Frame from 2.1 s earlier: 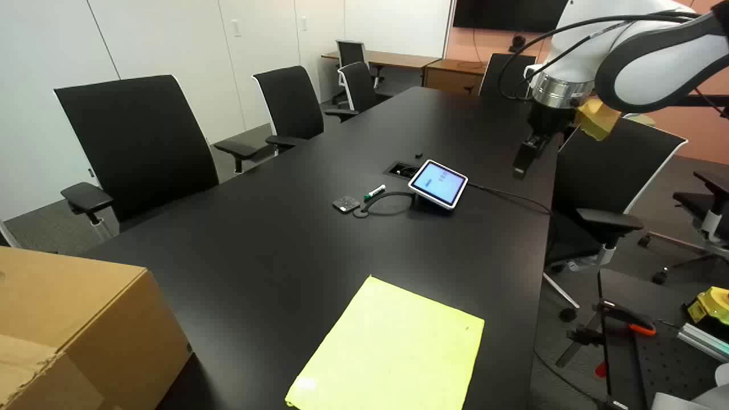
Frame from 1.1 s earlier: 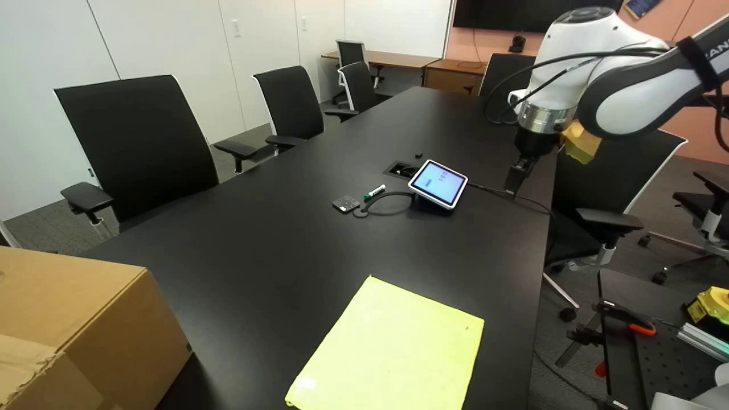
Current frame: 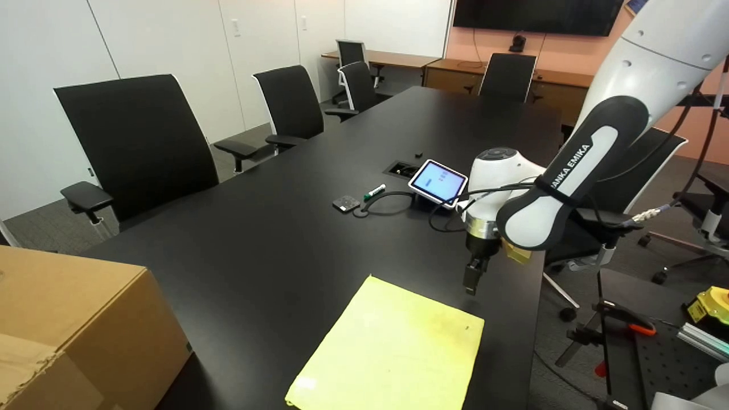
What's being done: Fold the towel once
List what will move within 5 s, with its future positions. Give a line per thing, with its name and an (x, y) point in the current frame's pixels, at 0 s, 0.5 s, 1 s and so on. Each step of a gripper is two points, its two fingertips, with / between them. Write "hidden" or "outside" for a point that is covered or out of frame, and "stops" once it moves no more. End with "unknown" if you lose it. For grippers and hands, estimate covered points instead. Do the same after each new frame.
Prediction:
gripper: (481, 270)/(471, 292) (476, 292)/(466, 315) (466, 302)/(457, 326) (463, 304)/(453, 328) (463, 304)/(452, 328) (463, 304)/(451, 329) (462, 305)/(449, 329) (456, 310)/(450, 321) (454, 313)/(452, 316) (448, 306)/(447, 308) (435, 299)/(433, 301)

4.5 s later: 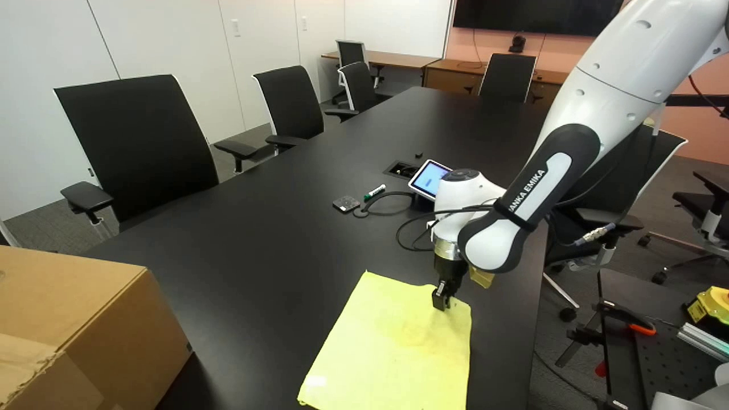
yellow towel: (394, 351) (388, 350) (382, 351) (378, 353) stops
gripper: (448, 305)/(446, 308) (434, 298)/(432, 300) (408, 287)/(405, 289) (384, 285)/(382, 287) (370, 269)/(362, 278) (374, 258)/(354, 279) (404, 289)/(389, 317) (422, 317)/(410, 350) (430, 336)/(418, 370) (432, 347)/(420, 382) (432, 343)/(420, 376)

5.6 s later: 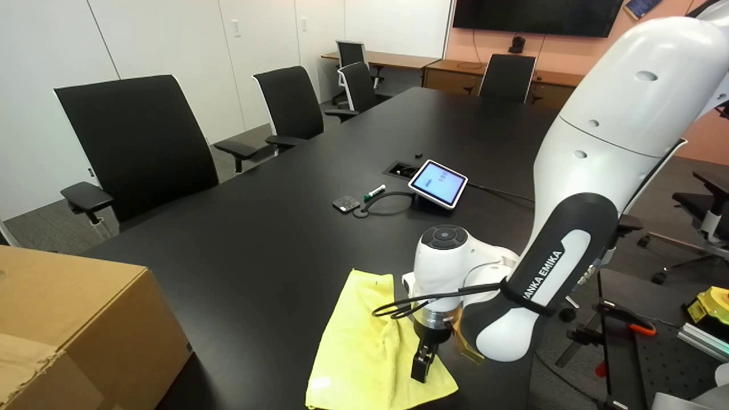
yellow towel: (375, 352) (375, 350) (375, 348) (371, 347) (361, 345) (352, 346) (345, 347) (335, 347) (324, 346) (320, 347) (319, 349)
gripper: (433, 345)/(422, 378) (427, 357)/(422, 372) (427, 363)/(426, 366) (419, 355)/(418, 358) (392, 348)/(391, 351) (357, 359)/(357, 362) (334, 359)/(333, 367) (304, 355)/(302, 359) (292, 331)/(277, 362) (334, 286)/(315, 324) (405, 237)/(389, 272)

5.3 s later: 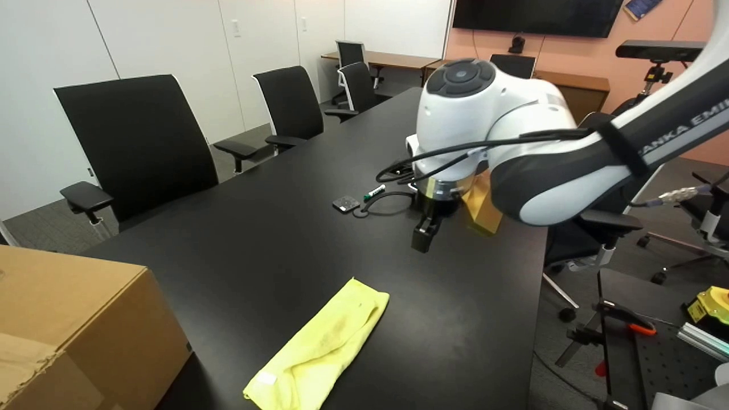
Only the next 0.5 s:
gripper: (441, 213)/(424, 246) (482, 177)/(467, 207)

